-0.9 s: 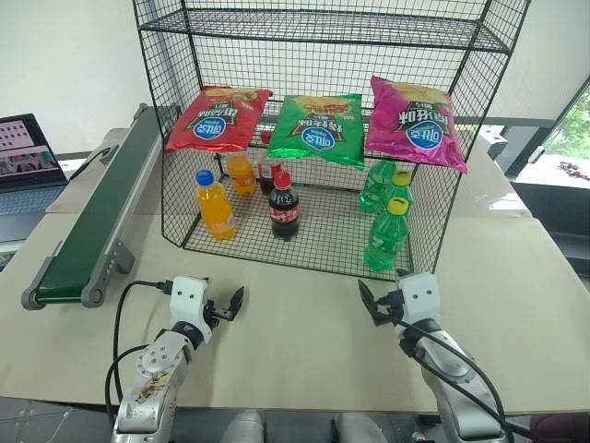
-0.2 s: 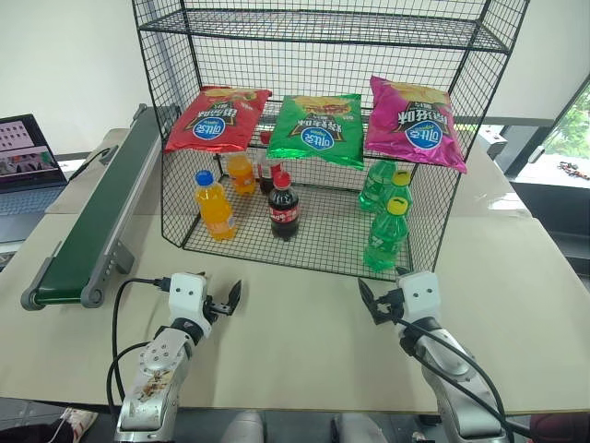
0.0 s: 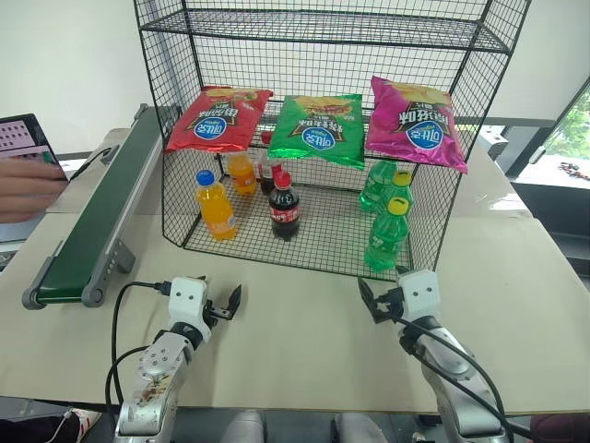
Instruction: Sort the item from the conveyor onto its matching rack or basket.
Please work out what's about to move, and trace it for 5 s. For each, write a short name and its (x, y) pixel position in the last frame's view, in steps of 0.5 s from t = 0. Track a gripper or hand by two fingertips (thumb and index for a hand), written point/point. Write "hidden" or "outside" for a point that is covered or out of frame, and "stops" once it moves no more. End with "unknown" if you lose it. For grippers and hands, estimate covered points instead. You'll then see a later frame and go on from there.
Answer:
orange soda bottle with blue cap: (215, 207) (208, 201) (96, 71) (121, 95) (115, 114) (98, 134) (78, 161) (55, 192) (35, 233) (17, 267) (46, 247)
left gripper: (206, 276)/(242, 284) (205, 271)/(241, 281) (204, 274)/(240, 283) (202, 274)/(238, 283) (124, 266)/(172, 268) (21, 260)/(52, 256) (0, 258)/(24, 253) (0, 257)/(29, 251) (0, 252)/(35, 248) (2, 248)/(35, 244) (49, 225)/(84, 224)
right gripper: (358, 276)/(395, 266) (358, 276)/(395, 266) (355, 276)/(394, 266) (354, 276)/(392, 264) (330, 269)/(359, 245) (271, 268)/(282, 222) (245, 264)/(249, 210) (234, 258)/(239, 200) (233, 255)/(238, 195) (232, 247)/(238, 188) (252, 251)/(261, 198)
human hand: (50, 163)/(65, 172) (201, 182)/(220, 186) (92, 48)/(111, 61) (112, 73)/(134, 69) outside outside outside outside outside outside outside

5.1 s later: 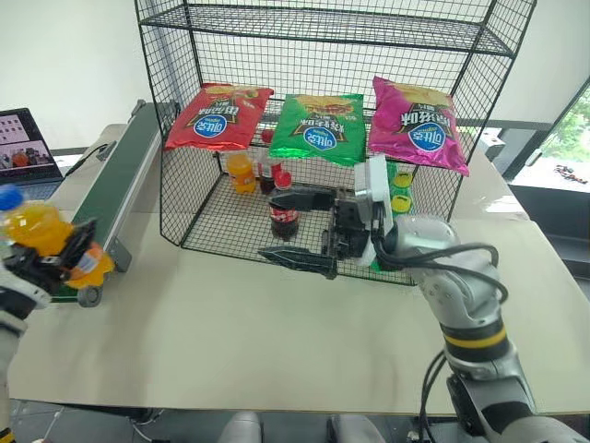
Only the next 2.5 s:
orange soda bottle with blue cap: (54, 240) (195, 209) (221, 195) (214, 204) stops
left gripper: (61, 220)/(96, 220) (191, 197)/(224, 199) (215, 188)/(241, 189) (202, 192)/(235, 194) (195, 212)/(231, 215) (207, 269)/(243, 278)
right gripper: (257, 252)/(267, 200) (277, 251)/(303, 217) (278, 246)/(309, 215) (281, 236)/(313, 207) (270, 233)/(301, 204) (321, 270)/(353, 250)

